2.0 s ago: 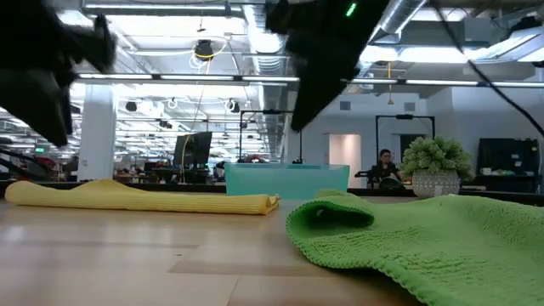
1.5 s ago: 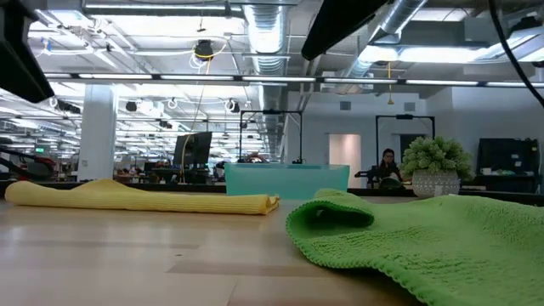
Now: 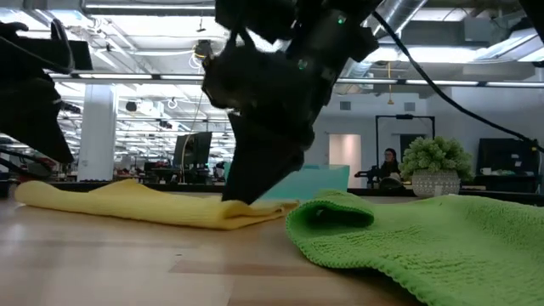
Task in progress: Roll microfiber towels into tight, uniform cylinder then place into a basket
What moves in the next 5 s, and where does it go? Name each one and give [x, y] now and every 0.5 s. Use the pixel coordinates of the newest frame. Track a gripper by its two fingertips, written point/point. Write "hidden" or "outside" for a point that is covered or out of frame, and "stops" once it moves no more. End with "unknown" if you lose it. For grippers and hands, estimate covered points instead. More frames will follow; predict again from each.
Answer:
yellow microfiber towel: [155, 204] [160, 206] [160, 206] [194, 209] [194, 209] [194, 209] [194, 209] [174, 210] [158, 211] stops
robot's left gripper: [65, 154]/[68, 160] [108, 158]/[111, 164] [116, 189]/[119, 195] [176, 186]/[177, 192] [187, 150]/[186, 153] [127, 106]/[119, 101] [91, 117]/[79, 110] [89, 135]/[78, 132] [138, 159]/[138, 164] [156, 184]/[157, 189] [163, 189]/[166, 192]
robot's right gripper: [220, 206]/[226, 209] [248, 120]/[252, 125] [341, 126]/[342, 121] [345, 128]/[347, 123] [343, 155]/[344, 149] [271, 146]/[272, 146] [256, 197]/[257, 197] [219, 206]/[219, 206] [232, 167]/[232, 168] [300, 101]/[300, 101] [309, 108]/[310, 108]

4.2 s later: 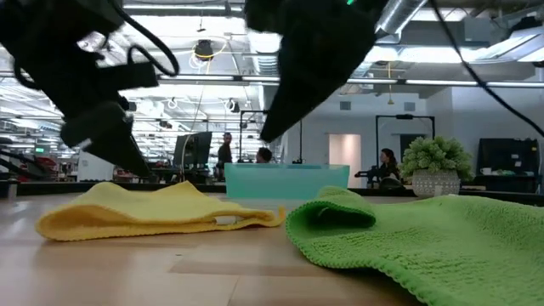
yellow microfiber towel: [158, 211] [158, 211] [156, 212] [163, 211] [170, 211] [157, 210] [130, 209] [104, 208] [94, 207] stops
robot's left gripper: [147, 169]/[148, 174] [160, 186]/[162, 190] [170, 196]/[173, 199] [206, 194]/[206, 199] [204, 162]/[201, 164] [163, 193]/[150, 198] [123, 213]/[105, 221] [68, 208]/[41, 219] [60, 166]/[31, 176] outside outside
robot's right gripper: [264, 136]/[265, 136] [307, 104]/[307, 104] [310, 108]/[310, 108] [310, 109]/[310, 108] [313, 110]/[313, 110] [314, 111]/[314, 110] [314, 111]/[314, 111] [314, 111]/[314, 111] [314, 111]/[314, 110] [271, 80]/[272, 80] [246, 54]/[246, 56]

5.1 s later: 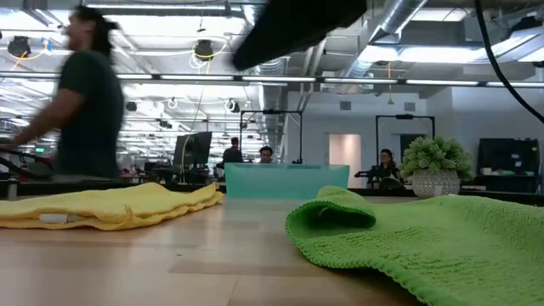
yellow microfiber towel: [94, 207] [94, 207] [94, 207] [94, 207] [95, 207] [97, 207] [89, 194] [108, 155] [148, 168] [187, 180] [197, 185]
robot's left gripper: outside outside outside outside outside outside outside outside [59, 85]/[59, 85] [126, 142]/[126, 142] [138, 160]/[138, 160]
robot's right gripper: [232, 68]/[232, 70] [183, 126]/[184, 124] [94, 142]/[105, 133] [90, 210]/[102, 194] [110, 223]/[122, 214] [110, 218]/[111, 217] [133, 210]/[133, 209] [146, 55]/[147, 56] [201, 98]/[202, 98] [244, 154]/[244, 154] [254, 174]/[255, 174]

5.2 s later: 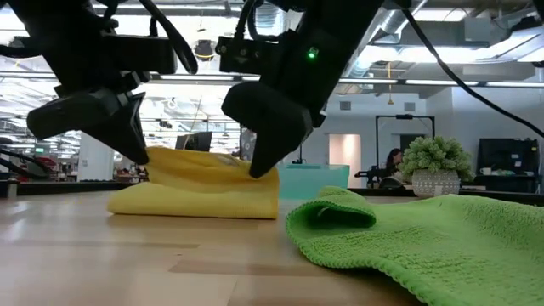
yellow microfiber towel: [201, 187] [203, 191] [206, 195] [207, 197] [207, 198] [208, 199] [214, 199] [219, 200] [221, 200] [218, 200] [215, 200]
robot's left gripper: [140, 160]/[140, 161] [132, 165]/[121, 177] [159, 158]/[143, 169] [174, 154]/[159, 165] [146, 164]/[129, 174] [139, 160]/[122, 171] [148, 154]/[130, 166] [152, 151]/[134, 164] [186, 154]/[173, 168] [195, 168]/[181, 181] [181, 186]/[167, 198]
robot's right gripper: [254, 174]/[255, 174] [255, 178]/[256, 177] [251, 175]/[262, 168] [273, 135]/[278, 130] [246, 184]/[250, 178] [259, 187]/[264, 184] [268, 208]/[272, 204] [274, 181]/[277, 177] [333, 104]/[332, 101] [363, 46]/[362, 44] [365, 54]/[365, 52]

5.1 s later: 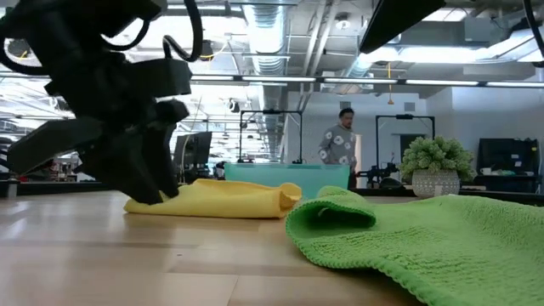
yellow microfiber towel: [214, 200] [197, 201] [187, 201] stops
robot's left gripper: [172, 195]/[159, 207] [145, 187]/[133, 195] [116, 125]/[94, 132] [66, 110]/[26, 117] [80, 105]/[44, 113] [89, 129]/[59, 141] [94, 144]/[62, 156] [119, 150]/[80, 166] [130, 162]/[93, 181] [135, 185]/[105, 205] [132, 197]/[104, 218]
robot's right gripper: [364, 54]/[364, 52] [370, 53]/[370, 50] [392, 37]/[390, 35] [383, 21]/[381, 24] [334, 61]/[325, 58] [290, 82]/[286, 80] [278, 83]/[275, 84] [254, 158]/[250, 146] [250, 182]/[248, 168] [254, 210]/[252, 194] [243, 232]/[244, 218]

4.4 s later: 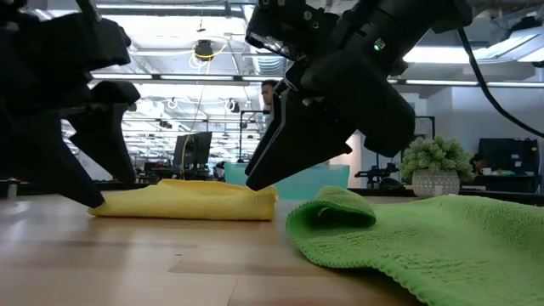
yellow microfiber towel: [187, 201] [186, 201] [173, 200] [157, 199] [141, 197] [136, 190] [149, 192] [189, 197] [199, 196] stops
robot's left gripper: [132, 181]/[101, 202] [133, 197]/[104, 218] [114, 211]/[104, 217] [62, 220]/[57, 221] [27, 213]/[23, 213] outside [28, 187]/[26, 186] [103, 191]/[103, 190] [127, 200]/[128, 200] stops
robot's right gripper: [248, 187]/[247, 175] [244, 233]/[244, 217] [237, 224]/[238, 220] [230, 214]/[229, 213] [219, 184]/[219, 185] [235, 169]/[235, 170] [233, 174]/[233, 176] [231, 180]/[232, 183] [227, 185]/[232, 194] [196, 154]/[196, 169] [197, 182]/[199, 183]

